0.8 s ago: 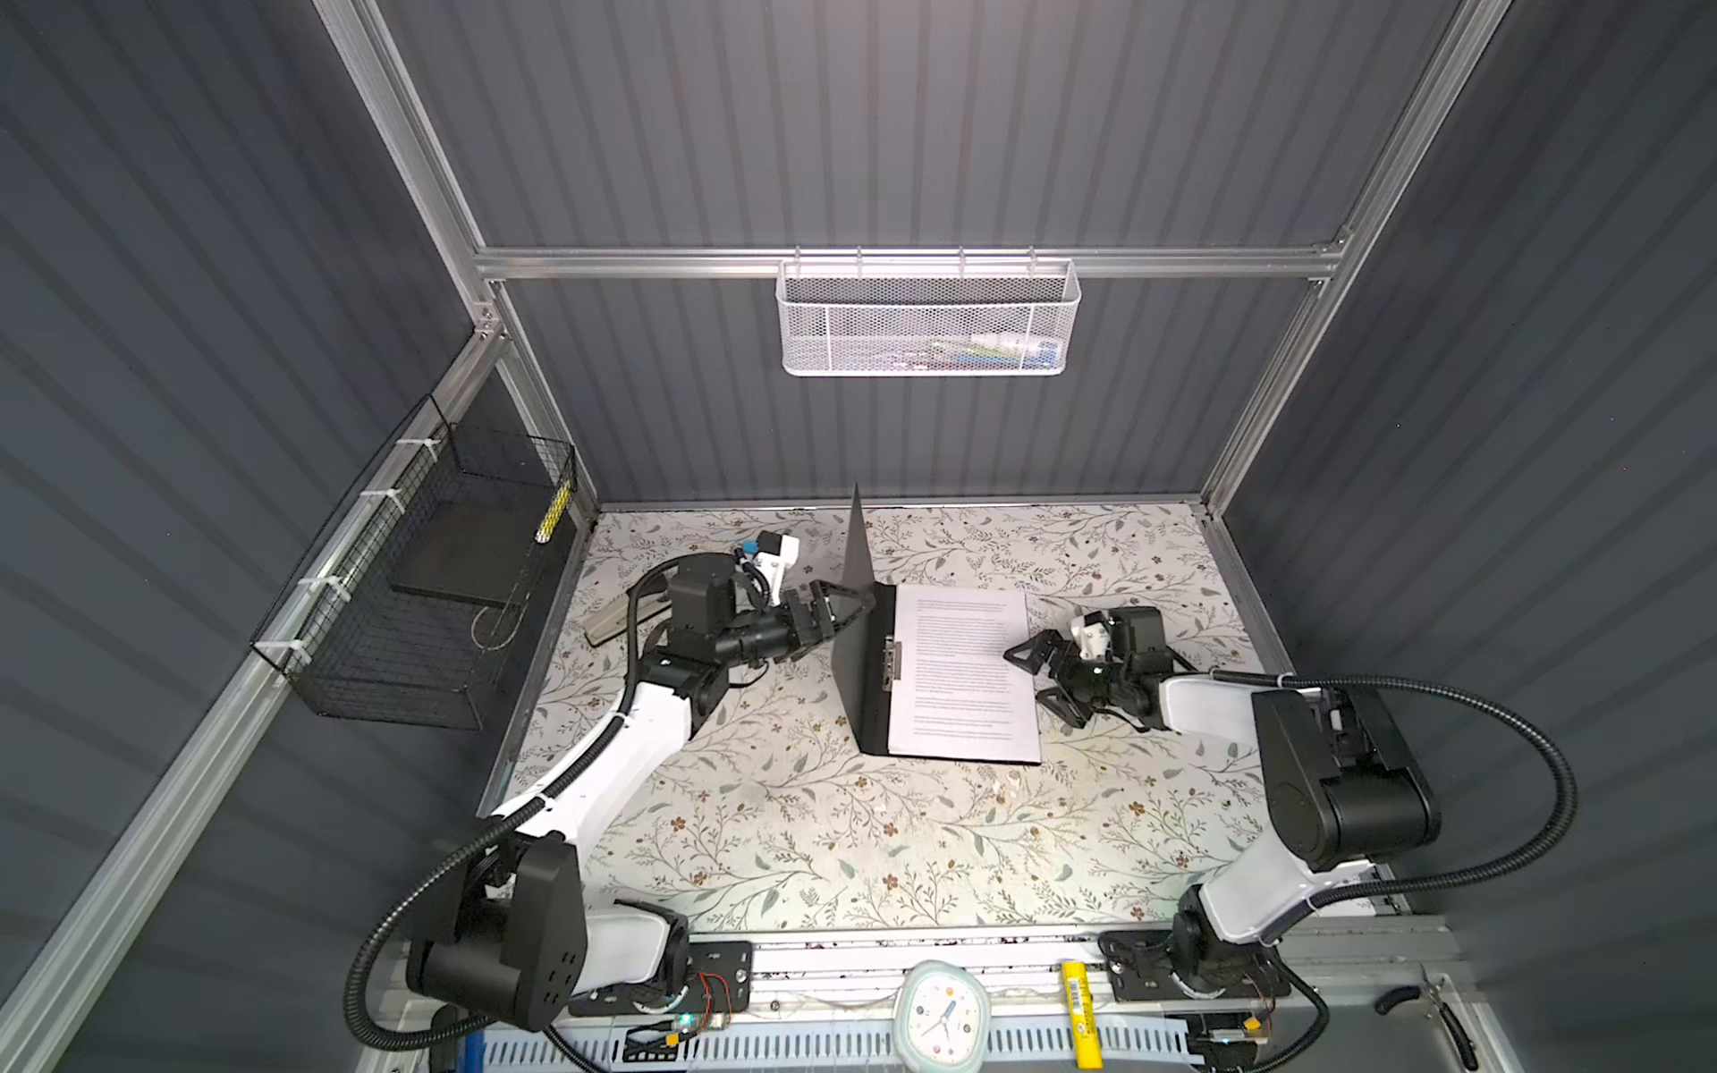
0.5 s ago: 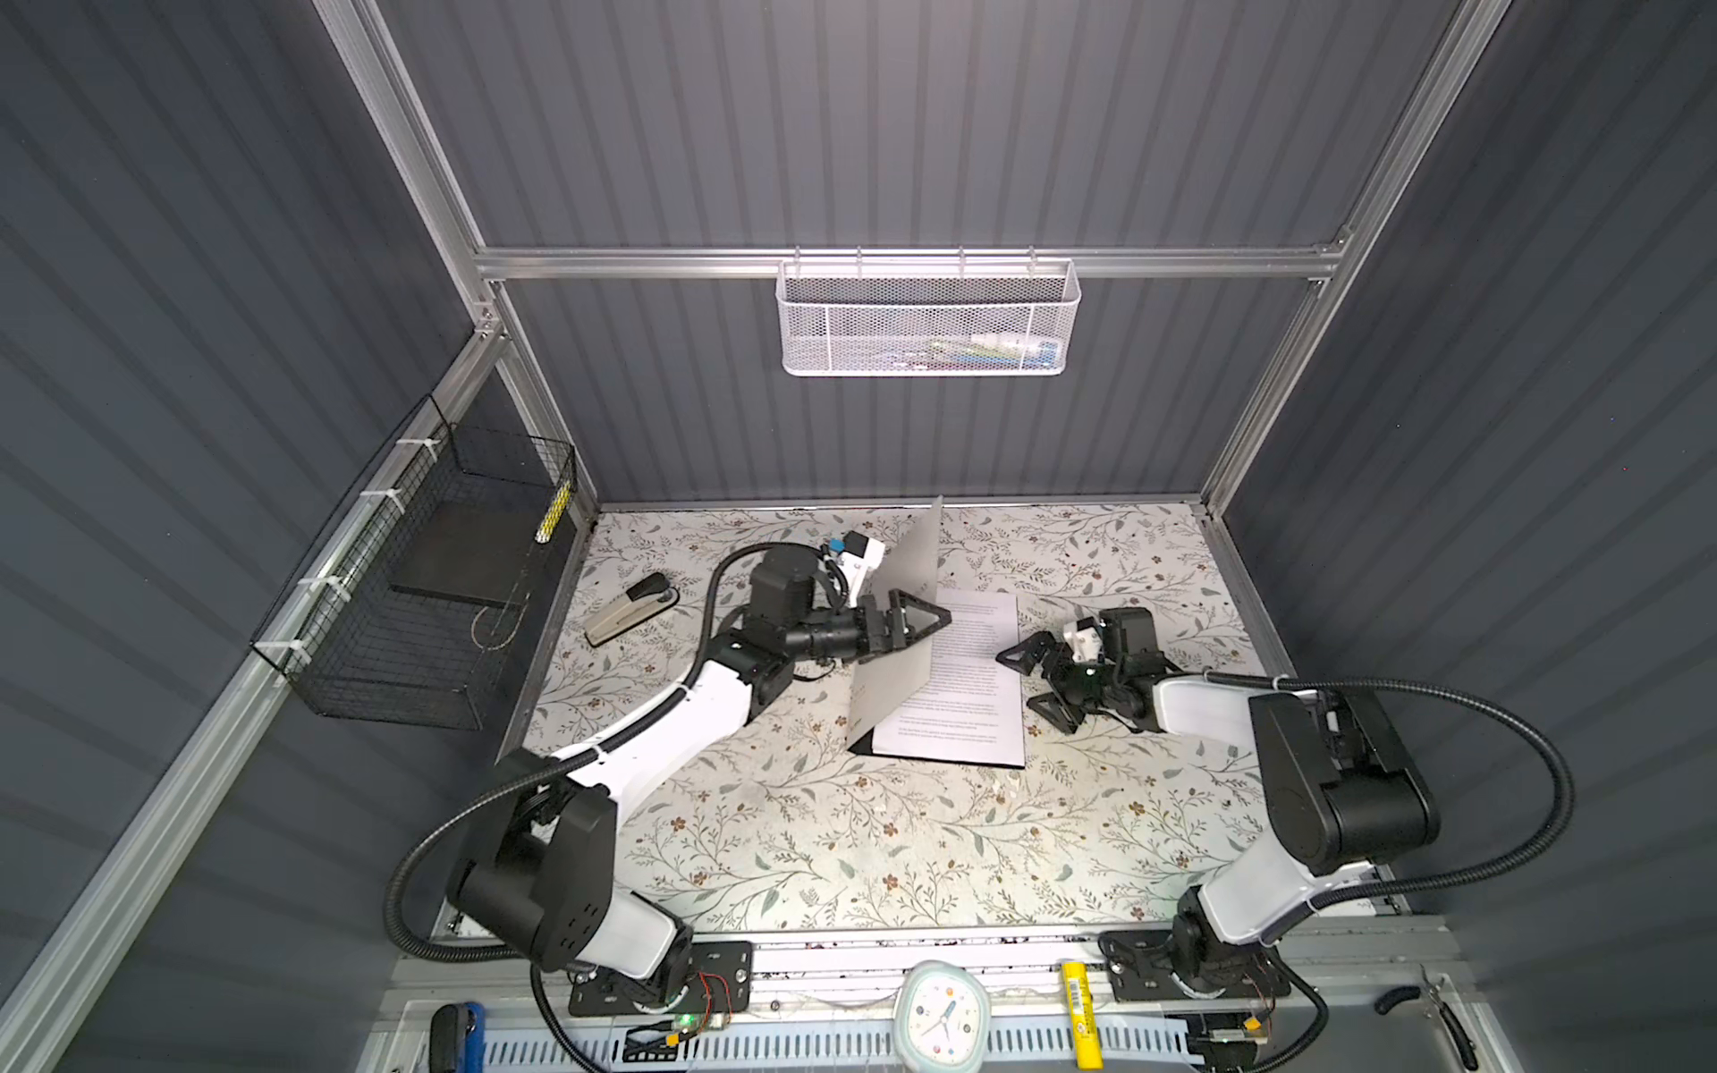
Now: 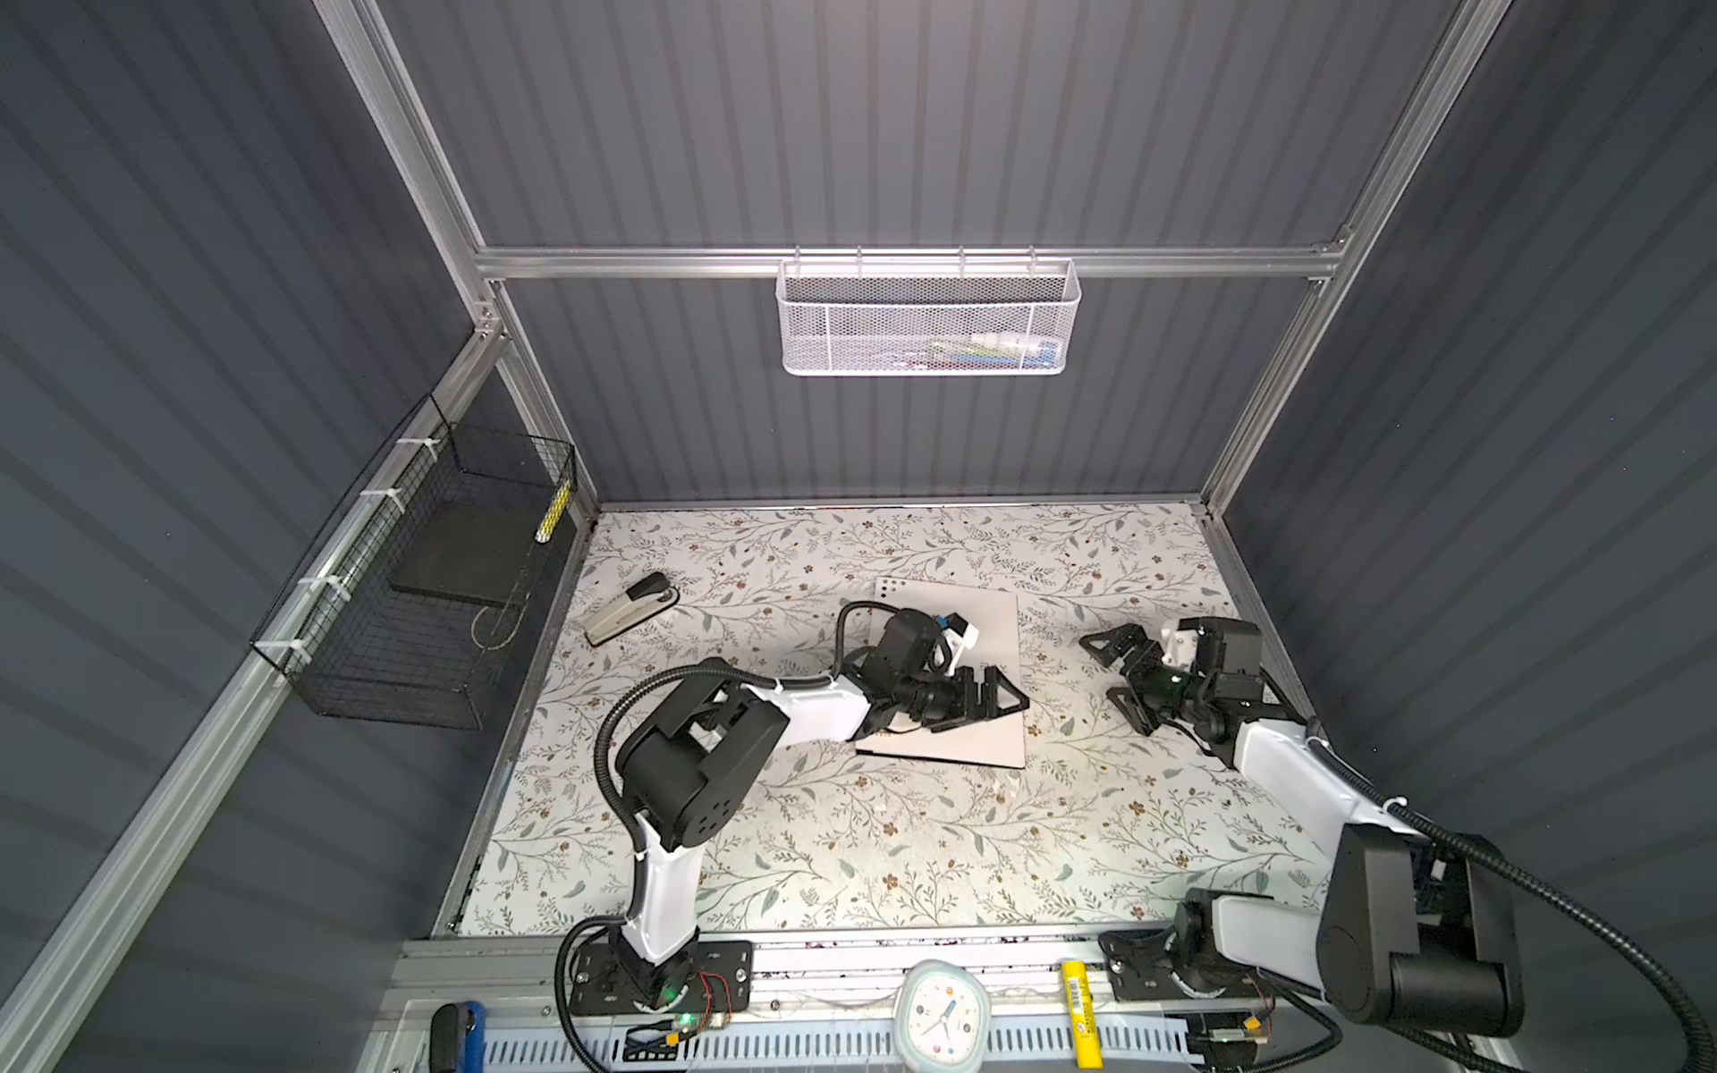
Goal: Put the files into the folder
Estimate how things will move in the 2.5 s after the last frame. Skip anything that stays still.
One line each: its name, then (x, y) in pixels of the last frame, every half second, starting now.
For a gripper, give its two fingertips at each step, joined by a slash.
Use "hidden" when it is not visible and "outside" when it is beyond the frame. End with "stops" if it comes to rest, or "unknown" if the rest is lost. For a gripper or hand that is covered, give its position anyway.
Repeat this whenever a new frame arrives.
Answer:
robot's left gripper: (984, 711)/(1026, 700) (878, 636)/(929, 634) (799, 657)/(861, 653) (688, 667)/(760, 652) (634, 687)/(699, 668) (653, 669)/(717, 658)
robot's right gripper: (1086, 640)/(1111, 685) (1007, 661)/(1044, 695) (976, 607)/(1010, 639) (1095, 553)/(1144, 585) (1151, 672)/(1217, 694) (1143, 652)/(1208, 668)

